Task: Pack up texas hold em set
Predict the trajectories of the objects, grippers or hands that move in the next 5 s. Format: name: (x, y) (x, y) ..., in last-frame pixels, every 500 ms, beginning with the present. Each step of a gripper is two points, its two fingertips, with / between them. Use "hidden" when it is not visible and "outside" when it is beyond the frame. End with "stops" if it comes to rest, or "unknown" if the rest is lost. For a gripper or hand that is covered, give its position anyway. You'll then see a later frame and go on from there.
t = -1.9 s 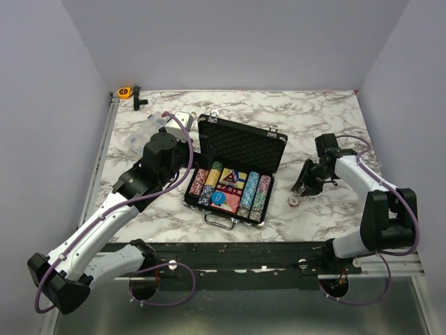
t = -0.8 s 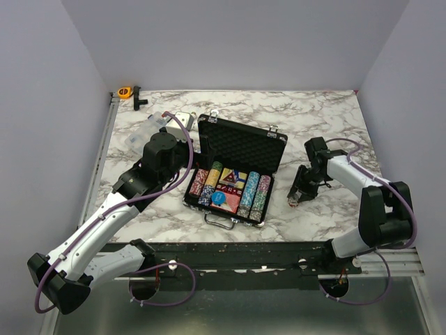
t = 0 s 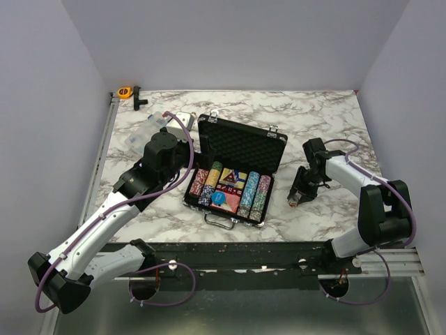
robot's right gripper: (290, 198)/(297, 202) (288, 198)/(300, 204) (292, 185)/(306, 194) (292, 181)/(304, 191) (294, 182)/(305, 192) (297, 179)/(308, 187) (297, 181)/(307, 187) (296, 181)/(304, 186) (297, 182)/(304, 186) (298, 181)/(305, 185) (300, 184)/(307, 188)

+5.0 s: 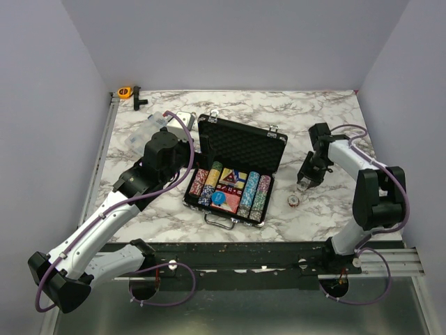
grey-white poker chip: (302, 186) (295, 194) (294, 198) stops
robot's right gripper: (300, 183)/(307, 187) (293, 190)/(301, 193) (291, 197)/(299, 200) (290, 196)/(299, 200) (291, 188)/(308, 195) (308, 181)/(322, 190) (308, 177)/(320, 185) (305, 177)/(317, 184) (305, 178)/(316, 184) (305, 178)/(314, 182) (304, 181)/(311, 185)

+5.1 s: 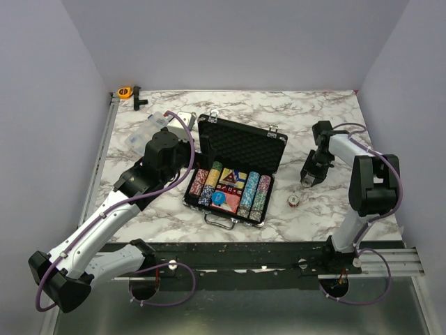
grey-white poker chip: (307, 183) (298, 186) (293, 197) stops
robot's right gripper: (303, 181)/(311, 185) (295, 184)/(304, 187) (291, 195)/(299, 198) (290, 197)/(298, 200) (289, 198)/(300, 201) (284, 191)/(305, 199) (291, 192)/(308, 209) (290, 187)/(302, 207) (289, 192)/(299, 212) (290, 194)/(299, 210) (289, 194)/(297, 208)

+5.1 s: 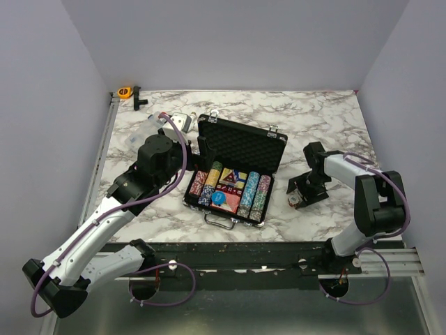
grey-white poker chip: (293, 200) (294, 201) (294, 202) (296, 193) (294, 191) (290, 187) (289, 185) (289, 182) stops
grey-white poker chip: (293, 200) (294, 200) (294, 201) (296, 192) (294, 190) (290, 187) (289, 185) (289, 182) stops
grey-white poker chip: (293, 199) (294, 200) (294, 201) (296, 192) (294, 190) (290, 186) (289, 184) (289, 182) stops
red and white poker chip: (293, 201) (294, 202) (294, 202) (296, 193) (294, 191) (290, 188) (289, 185) (289, 183) stops
robot's left gripper: (190, 145)/(215, 151) (191, 145)/(216, 152) (191, 145)/(216, 152) (194, 147)/(219, 153) (225, 165)/(243, 171) (255, 183)/(270, 186) (271, 185)/(282, 185) (277, 188)/(286, 186) (283, 184)/(289, 182) (285, 179)/(290, 178) (285, 180)/(287, 180)
robot's right gripper: (289, 194)/(297, 208) (292, 201)/(296, 209) (293, 199)/(297, 207) (295, 190)/(299, 198) (291, 188)/(295, 197) (287, 186)/(292, 195) (285, 182)/(291, 190) (284, 179)/(289, 188) stops

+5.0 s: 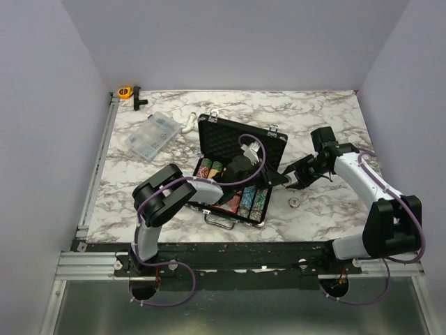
grey-white poker chip: (288, 180) (268, 186) hidden (190, 200) (191, 199) (193, 198) stops
grey-white poker chip: (288, 180) (268, 186) hidden (190, 200) (191, 200) stops
grey-white poker chip: (288, 180) (268, 186) hidden (190, 201) stops
red and white poker chip: (288, 181) (268, 186) hidden (190, 199) (191, 198) (193, 197) stops
robot's left gripper: (285, 180)/(287, 180) (265, 186)/(268, 185) (207, 191)/(210, 189) (189, 200)/(191, 198) (187, 198)/(189, 195) (190, 198)/(192, 195) (190, 199)/(193, 195) (189, 199)/(194, 191) (190, 196)/(194, 190) (185, 194)/(195, 181) (201, 166)/(216, 155)
robot's right gripper: (282, 178)/(287, 186) (285, 167)/(298, 186) (297, 178)/(312, 194) (295, 185)/(311, 200) (294, 185)/(309, 199) (293, 186)/(308, 200) (292, 187)/(308, 201) (292, 187)/(307, 202) (291, 188)/(307, 202) (292, 189)/(308, 204) (290, 196)/(307, 209)

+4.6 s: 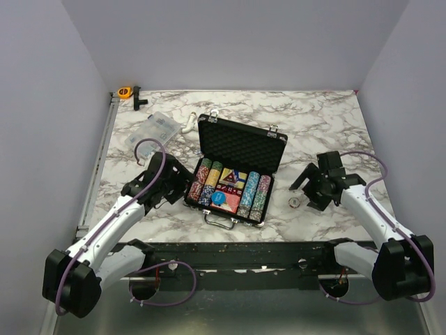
red and white poker chip: (294, 202) (294, 202) (294, 202) (294, 202) (295, 203) (295, 204) (294, 200) (291, 193) (288, 185) (288, 181) (287, 180)
robot's left gripper: (184, 191)/(197, 178) (208, 160)/(224, 153) (211, 160)/(226, 160) (215, 165)/(229, 165) (215, 166)/(229, 166) (215, 166)/(229, 167) (218, 174)/(232, 172) (254, 185)/(261, 184) (271, 184)/(279, 183) (278, 181)/(283, 180) (282, 178)/(286, 177)
robot's right gripper: (292, 189)/(308, 204) (290, 196)/(307, 210) (290, 198)/(303, 211) (291, 200)/(299, 209) (292, 202)/(298, 210) (292, 201)/(298, 208) (292, 197)/(297, 204) (288, 190)/(293, 198) (286, 182)/(290, 190) (285, 177)/(289, 186) (285, 176)/(289, 185)

